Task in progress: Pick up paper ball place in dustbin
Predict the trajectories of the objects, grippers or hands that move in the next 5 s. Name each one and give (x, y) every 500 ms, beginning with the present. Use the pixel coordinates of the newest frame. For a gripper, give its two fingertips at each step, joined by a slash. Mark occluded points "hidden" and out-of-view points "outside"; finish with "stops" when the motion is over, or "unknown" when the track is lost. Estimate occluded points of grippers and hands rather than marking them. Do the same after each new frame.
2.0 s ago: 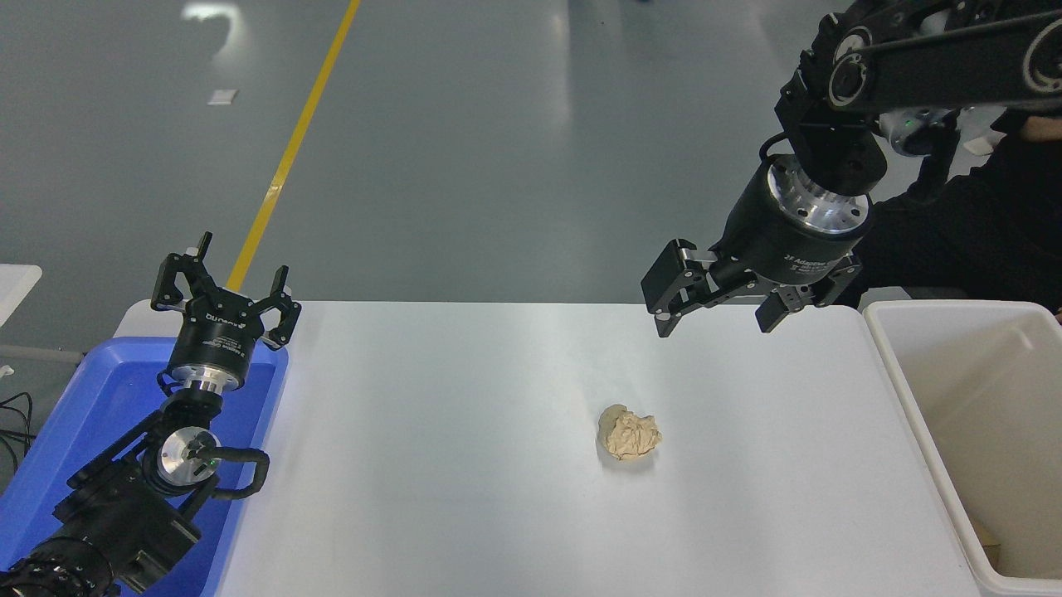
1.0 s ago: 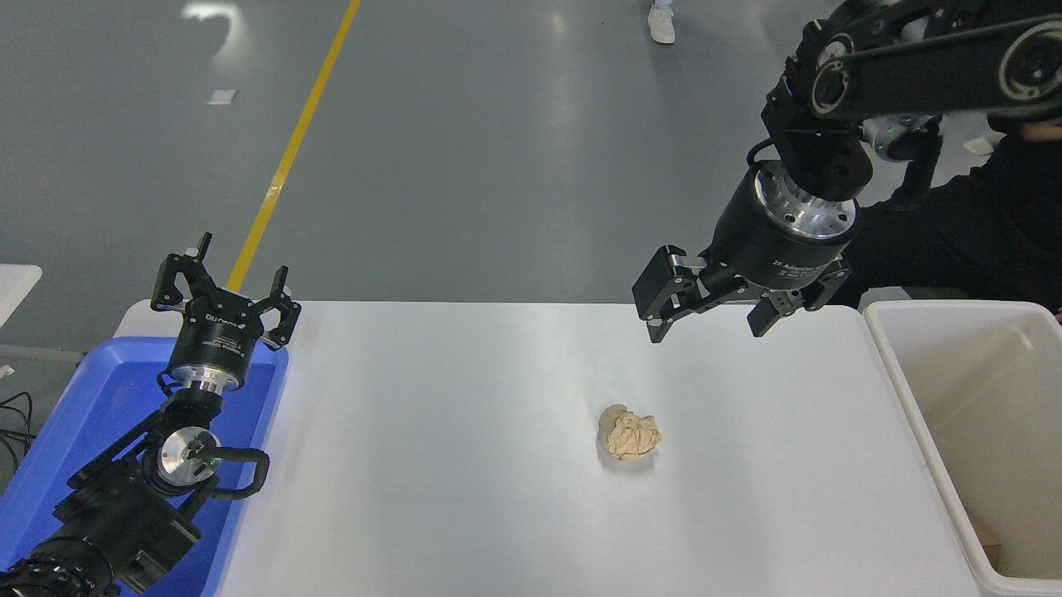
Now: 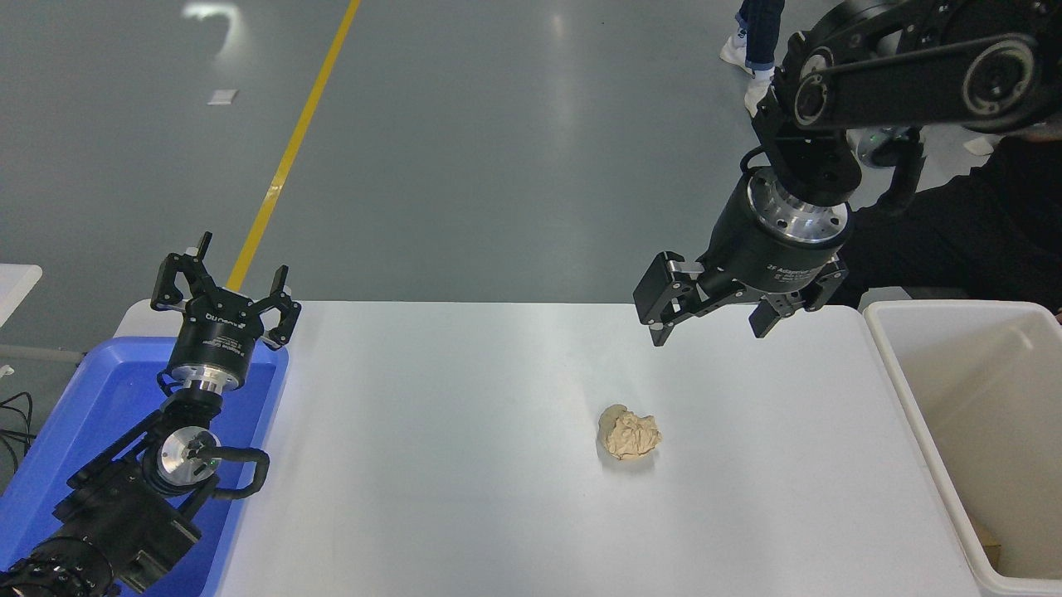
crumpled brown paper ball: (629, 434) (629, 434) (629, 434) (629, 434) (629, 434) (629, 434) (630, 435) (634, 441) (636, 431) (645, 377) (693, 273)
robot's right gripper: (666, 335)/(758, 329) (672, 322)/(765, 318) (671, 324)/(760, 320) (630, 313)/(702, 317) (623, 356)/(686, 371) (628, 388)/(687, 408) (605, 407)/(661, 434) (618, 424)/(658, 446) (649, 433)/(649, 433) (640, 375)/(640, 375) (697, 256)/(697, 256)

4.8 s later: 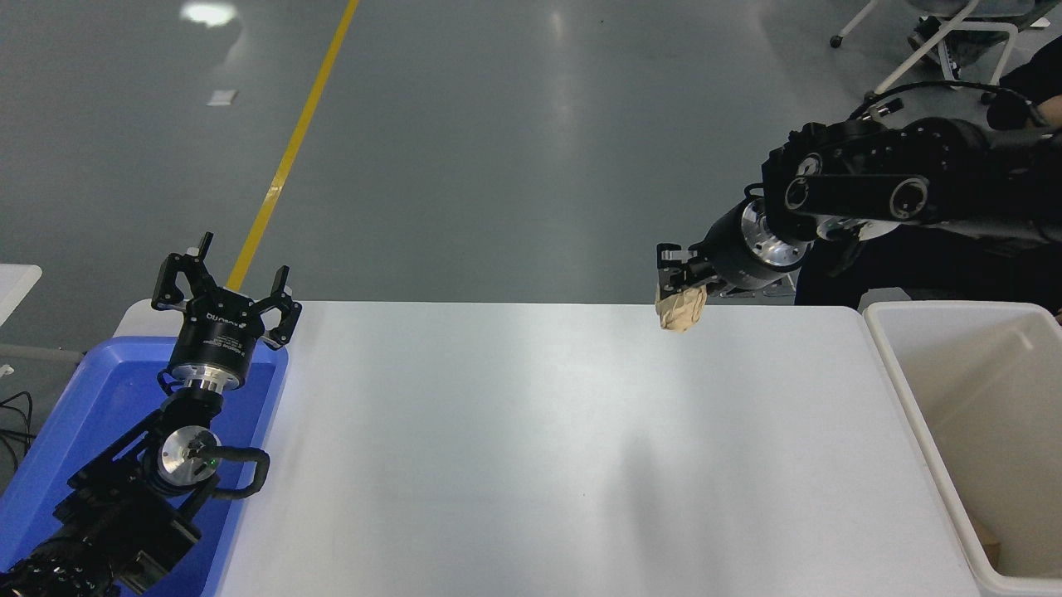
crumpled brown paper ball: (680, 307) (718, 205) (804, 205) (920, 223) (1007, 338) (996, 401) (997, 416) hidden hidden hidden hidden
robot's right gripper: (678, 299)/(678, 299) (716, 197)/(716, 197) (759, 185)/(759, 185) (937, 204)/(937, 204) (1049, 316)/(1049, 316) (1001, 399)/(1001, 399) (980, 392)/(1039, 443) (1002, 381)/(1060, 434) (1009, 244)/outside (855, 160)/(924, 190) (745, 251)/(824, 269)

